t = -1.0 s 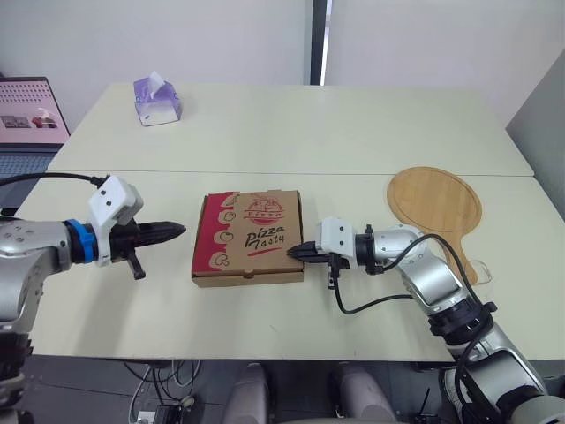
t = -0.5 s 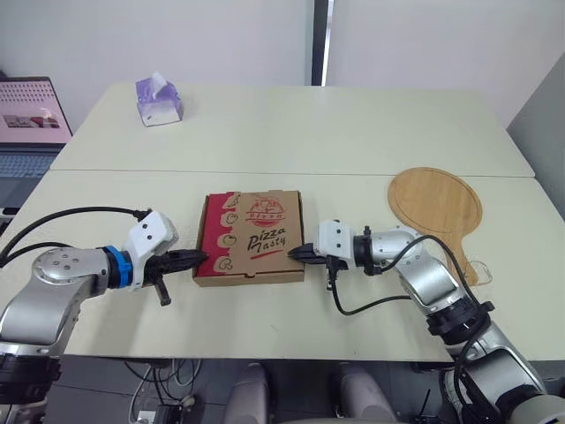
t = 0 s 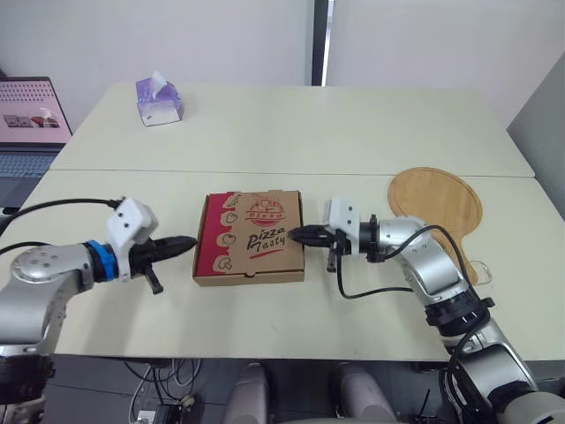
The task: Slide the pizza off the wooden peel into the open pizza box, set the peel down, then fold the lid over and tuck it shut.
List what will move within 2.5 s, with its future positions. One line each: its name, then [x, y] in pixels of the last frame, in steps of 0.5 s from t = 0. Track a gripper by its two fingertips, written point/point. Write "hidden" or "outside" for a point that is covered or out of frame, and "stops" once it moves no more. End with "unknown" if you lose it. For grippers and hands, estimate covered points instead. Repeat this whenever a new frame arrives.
cardboard pizza box: [251, 238] [251, 238] [259, 244] [287, 246] stops
left gripper: [195, 239]/[197, 242] [185, 233]/[187, 235] [208, 248]/[210, 251] [237, 248]/[239, 251] [171, 230]/[182, 240] [117, 215]/[137, 231]
right gripper: [289, 232]/[288, 235] [313, 216]/[311, 219] [312, 259]/[311, 262] [338, 262]/[337, 266] [401, 216]/[396, 233] [452, 179]/[442, 207]

